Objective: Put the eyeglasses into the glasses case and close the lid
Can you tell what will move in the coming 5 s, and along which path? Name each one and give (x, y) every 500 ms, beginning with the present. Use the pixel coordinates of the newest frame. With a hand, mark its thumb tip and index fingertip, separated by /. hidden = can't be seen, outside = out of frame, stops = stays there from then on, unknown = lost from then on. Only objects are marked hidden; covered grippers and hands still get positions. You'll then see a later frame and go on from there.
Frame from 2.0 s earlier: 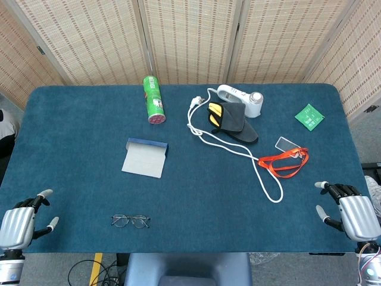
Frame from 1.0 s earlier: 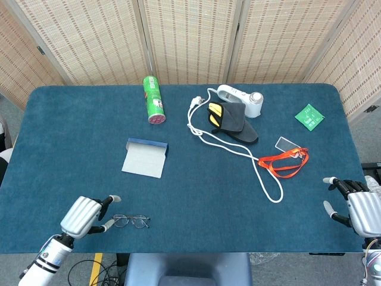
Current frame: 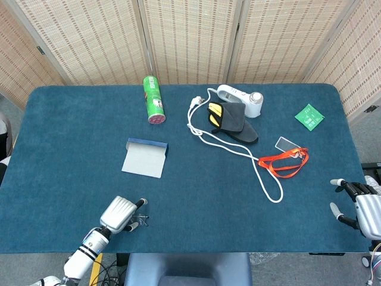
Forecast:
thin metal-framed eyeglasses: (130, 220) (120, 214) (120, 214) (118, 216) (113, 213) (119, 198) (135, 180) (144, 168) (145, 164) stops
left robot hand: (138, 224)/(146, 201) (122, 220)/(130, 198) (121, 217)/(126, 201) (119, 220)/(124, 207) (115, 217)/(118, 206) (120, 203)/(123, 192) (137, 185)/(140, 175) (146, 172)/(151, 162) (146, 168)/(154, 156) (142, 167)/(152, 147) (138, 165)/(149, 138)

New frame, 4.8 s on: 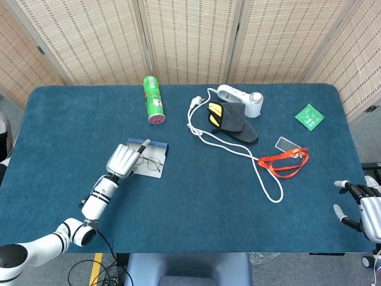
thin metal-framed eyeglasses: (145, 162) (145, 162) (143, 158) (142, 157) (143, 157) (143, 154) (143, 153) (140, 151) stops
left robot hand: (137, 167)/(149, 141) (141, 161)/(149, 134) (135, 157)/(141, 126) (139, 158)/(145, 128) (148, 161)/(156, 133) (148, 157)/(155, 127) (145, 155)/(151, 125) (141, 152)/(147, 121) (141, 153)/(146, 120) (140, 163)/(146, 133) (143, 174)/(150, 145)

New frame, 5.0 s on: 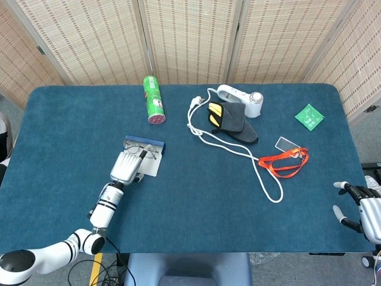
thin metal-framed eyeglasses: (141, 150) (141, 150) (141, 149) (141, 146) (140, 142) (140, 141) (140, 145) (138, 157) (131, 165) (126, 161) (127, 157)
blue glasses case with grey lining: (142, 155) (142, 155) (142, 155) (141, 151) (142, 144) (142, 141) (141, 146) (138, 160) (132, 168) (127, 163) (127, 158)
left robot hand: (143, 174)/(150, 145) (144, 174)/(152, 146) (145, 174)/(153, 146) (145, 170)/(149, 145) (143, 160)/(143, 143) (141, 152)/(140, 139) (140, 158)/(141, 145) (135, 172)/(137, 158) (125, 178)/(128, 165) (123, 169)/(125, 157) (124, 161)/(128, 148)
right robot hand: (334, 206)/(334, 184) (336, 207)/(336, 185) (337, 207)/(338, 185) (338, 207)/(339, 186) (339, 207)/(340, 185) (341, 207)/(342, 185) (340, 207)/(341, 185) (336, 207)/(336, 184) (334, 207)/(334, 185) (335, 208)/(335, 186) (336, 209)/(337, 187)

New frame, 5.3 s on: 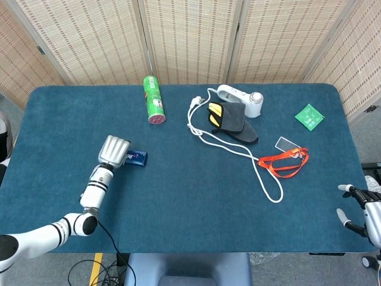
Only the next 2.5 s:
left robot hand: (124, 159)/(130, 143) (125, 157)/(131, 133) (123, 161)/(129, 137) (123, 166)/(128, 146) (118, 170)/(121, 149) (99, 174)/(96, 147)
right robot hand: (338, 209)/(339, 187) (338, 209)/(339, 187) (337, 209)/(338, 187) (337, 208)/(338, 186) (334, 207)/(335, 185) (329, 204)/(329, 182)

